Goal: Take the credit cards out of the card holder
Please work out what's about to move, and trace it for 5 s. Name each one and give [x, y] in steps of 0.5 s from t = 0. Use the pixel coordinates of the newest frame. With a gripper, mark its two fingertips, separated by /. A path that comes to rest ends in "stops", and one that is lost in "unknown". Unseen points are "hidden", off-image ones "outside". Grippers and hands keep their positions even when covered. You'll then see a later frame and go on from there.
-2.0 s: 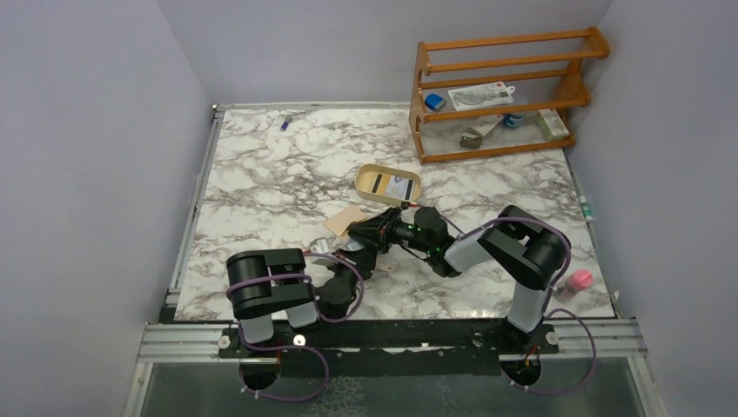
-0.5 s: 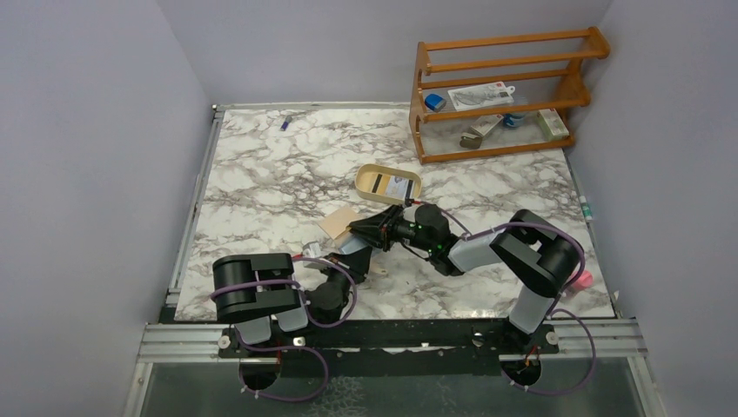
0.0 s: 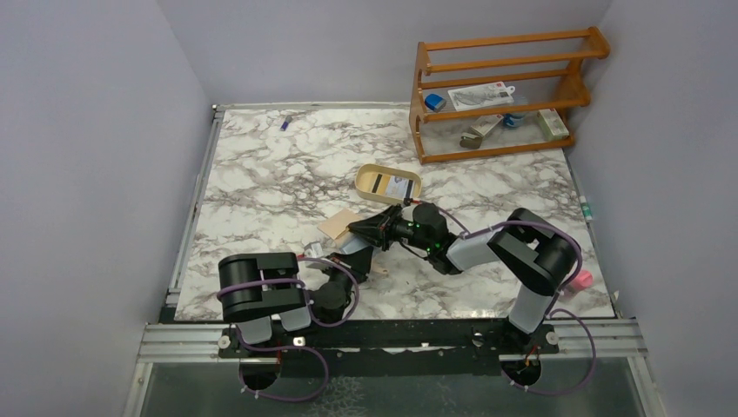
left gripper: [368, 247]/[372, 249] [369, 247]/[374, 249] [368, 247]/[372, 249] [367, 247]/[371, 249] [365, 246]/[370, 248] [365, 246]/[369, 249] [364, 247]/[368, 250] [360, 246]/[364, 249] [355, 242]/[360, 245] stops

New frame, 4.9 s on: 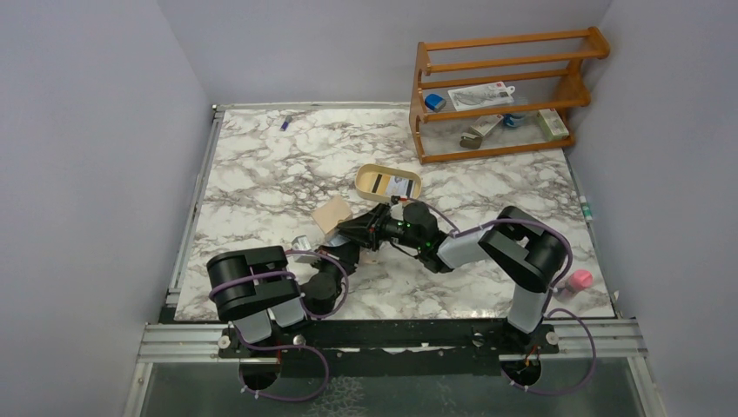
tan card holder with clear sleeves: [344, 232] [342, 232] [340, 233] [339, 234] [338, 236] [337, 236] [336, 237] [335, 237] [335, 237] [322, 230] [305, 220]
left gripper: [353, 241]/[359, 244] [353, 241]/[359, 244] [353, 241]/[359, 244] [353, 241]/[359, 244] [354, 241]/[360, 243] [354, 241]/[359, 243] [353, 242]/[359, 244] [352, 242]/[358, 244] [352, 242]/[357, 244] [340, 234]/[345, 236] [324, 224]/[329, 225]

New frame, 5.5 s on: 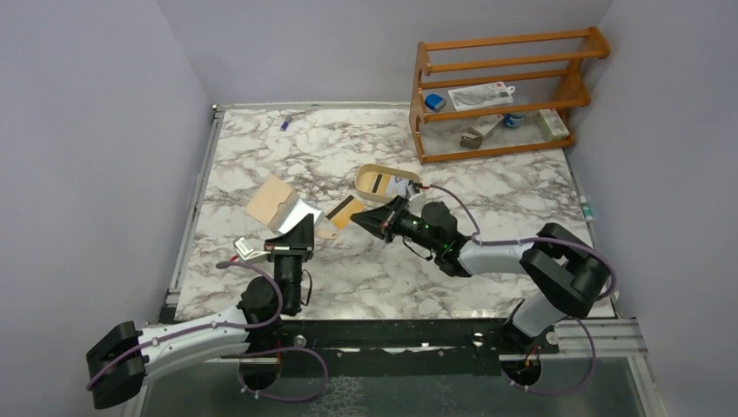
tan card holder with clear sleeves: [288, 211] [296, 217] [303, 223] [310, 228] [313, 228] [316, 227] [329, 227] [355, 228] [368, 226] stops
gold credit card with black stripe: [346, 213] [359, 200] [371, 187] [382, 177] [381, 179] stops
left gripper: [309, 214]/[314, 214] [314, 224]/[318, 224] [318, 233]/[323, 234] [322, 241]/[327, 242] [325, 240]/[329, 241] [327, 239]/[332, 240] [337, 237]/[341, 239] [358, 234]/[361, 237] [370, 230]/[372, 235] [370, 234]/[372, 238] [373, 238]/[375, 242]
right gripper: [351, 215]/[352, 219] [363, 200]/[364, 204] [375, 185]/[376, 188] [385, 172]/[387, 175] [386, 165]/[389, 170] [386, 159]/[391, 165] [389, 163]/[393, 174] [394, 184]/[394, 204] [390, 198]/[386, 227] [383, 199]/[377, 224] [380, 201]/[373, 218]

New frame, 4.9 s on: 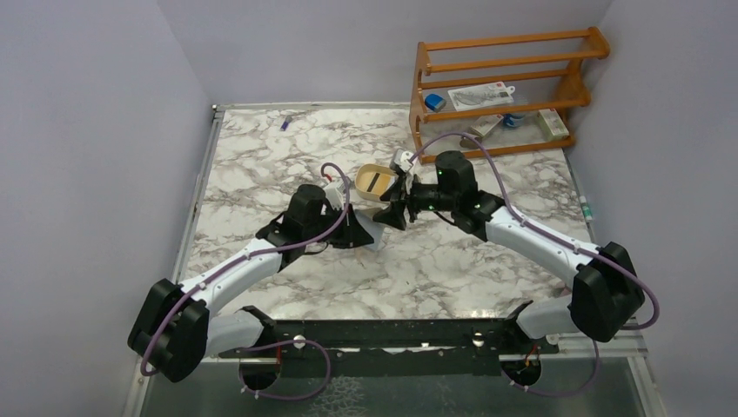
tan card holder with clear sleeves: [371, 226] [374, 220] [374, 225] [376, 219] [379, 215] [376, 214] [371, 210] [363, 211] [351, 229] [378, 245] [362, 245]
left gripper: [371, 238]/[374, 242] [378, 235]/[381, 241] [375, 240]/[378, 244] [367, 237]/[370, 241] [359, 232]/[361, 236] [354, 225]/[356, 229] [349, 217]/[351, 220] [346, 217]/[347, 220] [357, 232]/[359, 236] [377, 235]/[379, 239] [352, 251]/[354, 256]
right gripper: [381, 198]/[372, 218] [376, 213]/[376, 218] [377, 218]/[377, 221] [384, 211]/[384, 214] [390, 206]/[391, 210] [387, 208]/[388, 212] [385, 211]/[385, 215] [385, 214]/[385, 217] [388, 216]/[389, 220] [393, 213]/[394, 217] [398, 218]/[400, 222]

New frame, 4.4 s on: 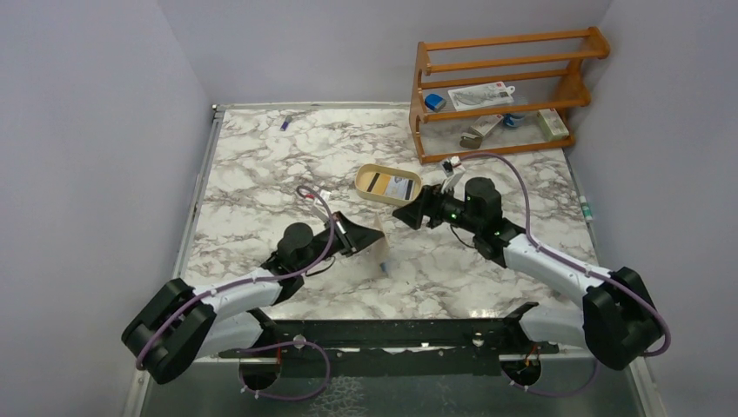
tan card holder with clear sleeves: [381, 245] [365, 245] [353, 243] [352, 247] [351, 248] [351, 249] [351, 248] [349, 248] stops
left gripper: [382, 232]/[384, 236] [357, 248]/[359, 253] [323, 253]/[339, 262] [299, 235]/[337, 252] [316, 242]/[326, 252] [319, 243]/[324, 252] stops
right gripper: [392, 212]/[393, 215] [397, 217]/[399, 221] [397, 225]/[400, 229] [378, 232]/[381, 236] [369, 232]/[371, 236] [366, 236]/[368, 240] [370, 235]/[372, 239] [369, 235]/[371, 239] stops

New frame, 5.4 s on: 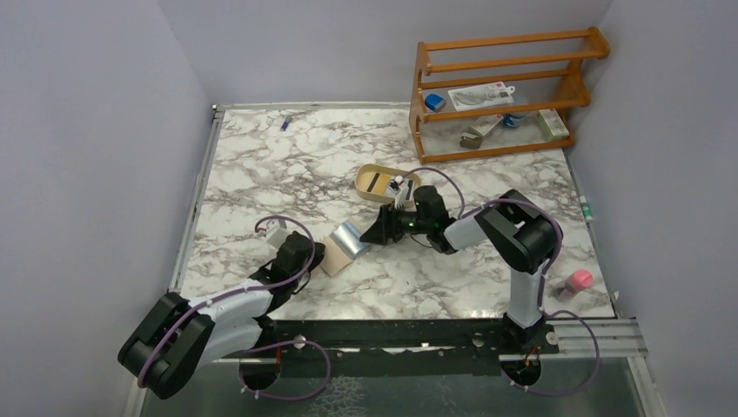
tan card holder with clear sleeves: [345, 247] [346, 248] [347, 249] [347, 248] [347, 247] [347, 245] [347, 242] [352, 240] [357, 238] [360, 228] [363, 228]
left gripper: [322, 243]/[324, 249] [325, 241]/[327, 247] [325, 241]/[327, 247] [325, 241]/[327, 247] [325, 241]/[327, 247] [325, 241]/[327, 247] [327, 242]/[332, 251] [324, 228]/[338, 242] [321, 214]/[344, 233] [335, 233]/[339, 238] [344, 226]/[346, 230]
right gripper: [360, 237]/[361, 242] [361, 248]/[362, 252] [362, 253]/[364, 258] [364, 247]/[366, 251] [366, 241]/[367, 245] [366, 239]/[367, 243] [366, 229]/[367, 233] [370, 229]/[371, 233] [374, 228]/[375, 233] [378, 221]/[379, 225] [381, 221]/[382, 226]

